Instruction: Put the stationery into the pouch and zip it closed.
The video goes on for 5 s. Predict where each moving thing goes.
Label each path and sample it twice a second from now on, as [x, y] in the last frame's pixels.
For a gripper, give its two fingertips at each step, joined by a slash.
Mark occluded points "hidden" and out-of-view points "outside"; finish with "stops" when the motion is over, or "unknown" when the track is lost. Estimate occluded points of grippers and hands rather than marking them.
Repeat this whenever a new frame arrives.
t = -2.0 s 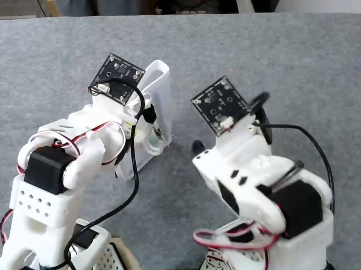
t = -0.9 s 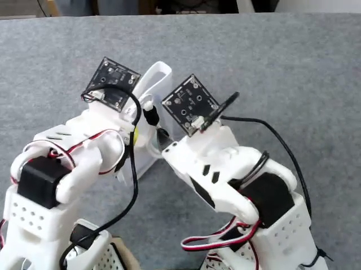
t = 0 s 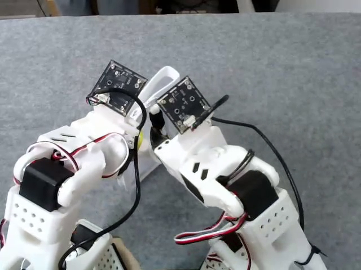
translucent white zipper pouch: [148, 125] [148, 126] [148, 127] [148, 128] [148, 127] [148, 127] [149, 130] [150, 136] [146, 144] [142, 154] [142, 155]
left gripper: [143, 124]/[138, 120] [143, 124]/[138, 121] [143, 124]/[138, 121] [143, 124]/[138, 121] [142, 124]/[137, 120] [140, 123]/[136, 120] [143, 125]/[138, 122] [146, 130]/[142, 127] [143, 137]/[139, 133] [139, 141]/[135, 138] [138, 145]/[133, 141]
right gripper: [153, 127]/[185, 106] [156, 127]/[182, 108] [158, 127]/[180, 111] [160, 127]/[177, 114] [156, 124]/[171, 112] [151, 122]/[164, 110] [152, 120]/[160, 113] [160, 118]/[167, 112] [182, 120]/[189, 113] [195, 118]/[202, 110] [205, 115]/[212, 109]

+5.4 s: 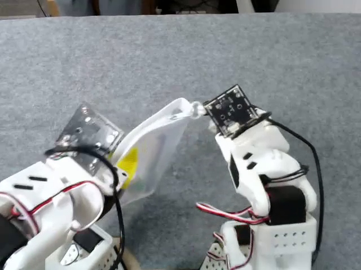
translucent white zipper pouch: [142, 155] [146, 159] [147, 160] [166, 147] [189, 129] [192, 125] stops
left gripper: [136, 147]/[131, 143] [137, 147]/[133, 143] [138, 147]/[134, 143] [176, 138]/[148, 126] [165, 103]/[121, 99] [136, 113]/[98, 109] [119, 139]/[99, 135] [119, 172]/[104, 166] [120, 185]/[107, 179] [118, 191]/[103, 185] [112, 187]/[92, 184]
right gripper: [214, 114]/[219, 108] [226, 112]/[233, 107] [229, 111]/[236, 107] [241, 115]/[273, 96] [244, 115]/[283, 92] [246, 122]/[279, 106] [244, 137]/[271, 125] [240, 155]/[261, 145] [239, 166]/[254, 158] [237, 175]/[248, 170] [235, 180]/[246, 175]

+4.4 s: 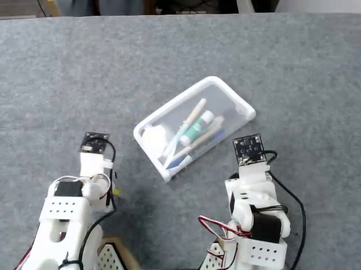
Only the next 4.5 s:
left gripper: [119, 191]/[105, 185] [113, 188]/[95, 184] [107, 186]/[91, 183] [100, 183]/[92, 182] [97, 178]/[91, 178] stops

